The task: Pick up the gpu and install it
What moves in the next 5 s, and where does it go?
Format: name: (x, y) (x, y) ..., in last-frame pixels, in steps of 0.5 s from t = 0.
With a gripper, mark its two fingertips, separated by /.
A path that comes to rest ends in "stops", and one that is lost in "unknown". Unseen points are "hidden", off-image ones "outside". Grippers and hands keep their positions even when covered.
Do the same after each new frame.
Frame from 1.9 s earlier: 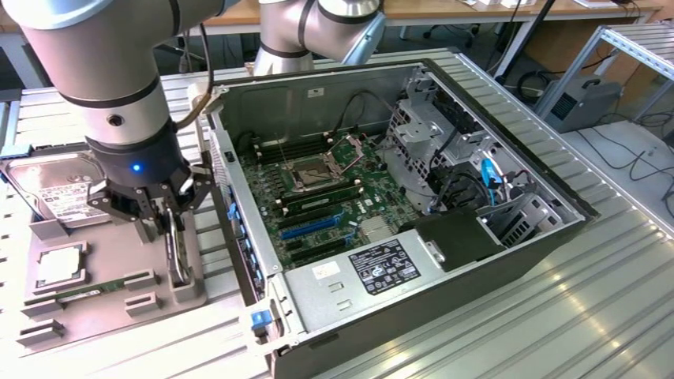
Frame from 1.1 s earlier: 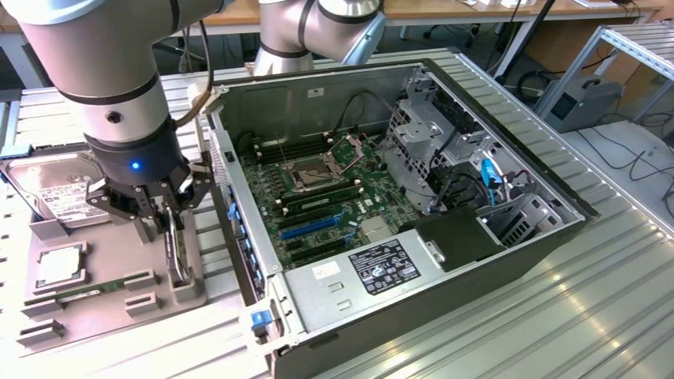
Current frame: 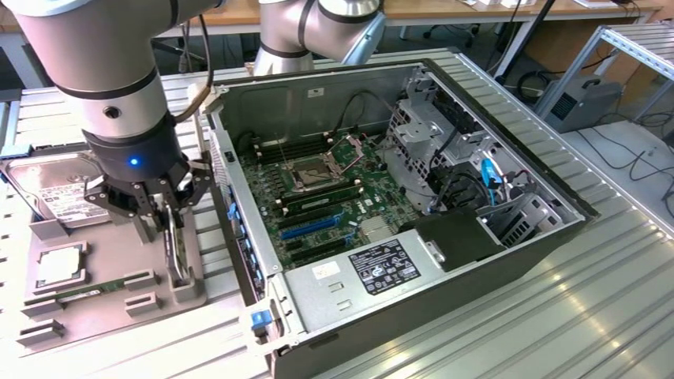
graphics card: (174, 238) (173, 237) (173, 236) (172, 235) (172, 233) (171, 232) (171, 230) (171, 229) stops
gripper: (178, 222)/(164, 225) (178, 221)/(164, 224) (177, 220)/(163, 222) (177, 218)/(163, 221) (176, 217)/(162, 220) (176, 216)/(162, 218) (176, 214)/(161, 217) (175, 213)/(161, 216) stops

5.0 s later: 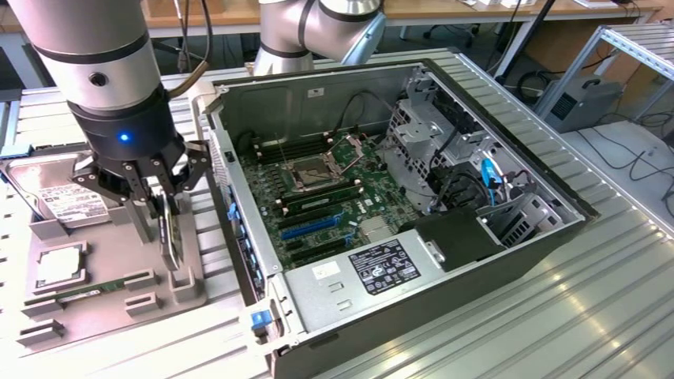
gripper: (174, 209)/(159, 212) (173, 207)/(158, 210) (173, 206)/(158, 209) (172, 205)/(157, 208) (172, 203)/(157, 206) (171, 202)/(156, 205) (171, 200)/(156, 203) (170, 199)/(155, 202) stops

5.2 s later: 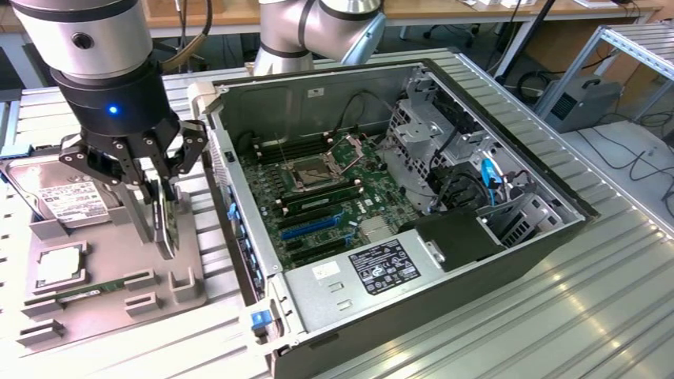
graphics card: (164, 212) (163, 210) (163, 208) (162, 207) (162, 205) (161, 204) (161, 203) (161, 202) (160, 200) stops
gripper: (169, 194)/(153, 197) (168, 192)/(152, 195) (168, 191)/(152, 193) (167, 189)/(151, 192) (167, 188)/(151, 191) (166, 186)/(150, 189) (166, 185)/(150, 188) (165, 183)/(149, 186) stops

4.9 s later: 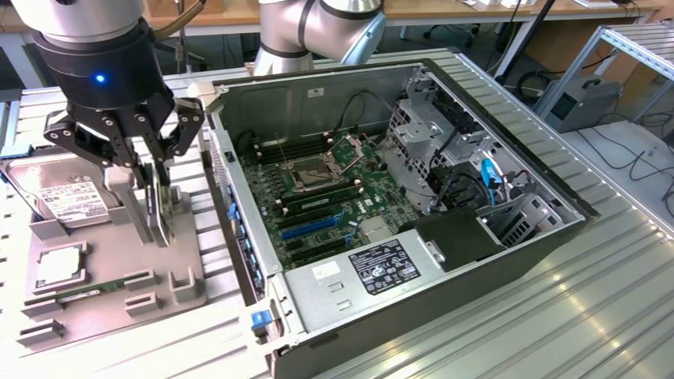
graphics card: (159, 197) (158, 195) (158, 194) (158, 193) (157, 191) (157, 189) (157, 187) (156, 185) stops
gripper: (164, 179)/(147, 182) (163, 178)/(147, 180) (163, 176)/(146, 179) (162, 175)/(146, 177) (162, 173)/(145, 176) (161, 171)/(144, 174) (160, 169)/(143, 172) (160, 167)/(143, 170) (159, 165)/(142, 168) stops

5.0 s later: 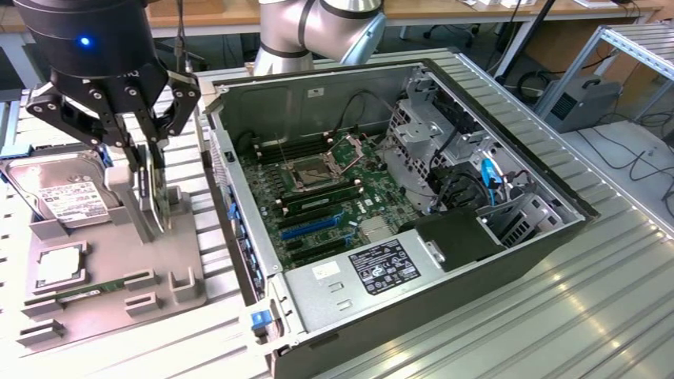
graphics card: (155, 180) (154, 178) (153, 176) (153, 175) (152, 173) (151, 171) (151, 169) (150, 168) stops
gripper: (158, 162)/(140, 165) (157, 160)/(140, 163) (157, 158)/(139, 161) (156, 156)/(138, 159) (155, 154)/(137, 157) (155, 152)/(137, 155) (154, 150)/(136, 153) (153, 148)/(135, 151) (153, 147)/(134, 149) stops

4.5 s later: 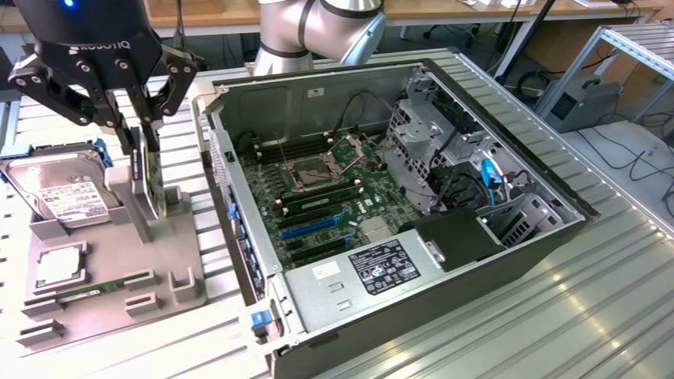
graphics card: (150, 165) (149, 163) (149, 162) (150, 159) (158, 156) (166, 153) (174, 149) (181, 147) (187, 144) (193, 142) (197, 140)
gripper: (152, 145)/(134, 148) (152, 143)/(133, 145) (151, 140)/(132, 143) (150, 138)/(131, 140) (148, 132)/(129, 135) (169, 129)/(150, 131) (180, 127)/(162, 129) (185, 126)/(167, 129) (191, 125)/(173, 128) (197, 124)/(180, 127) (203, 124)/(185, 126)

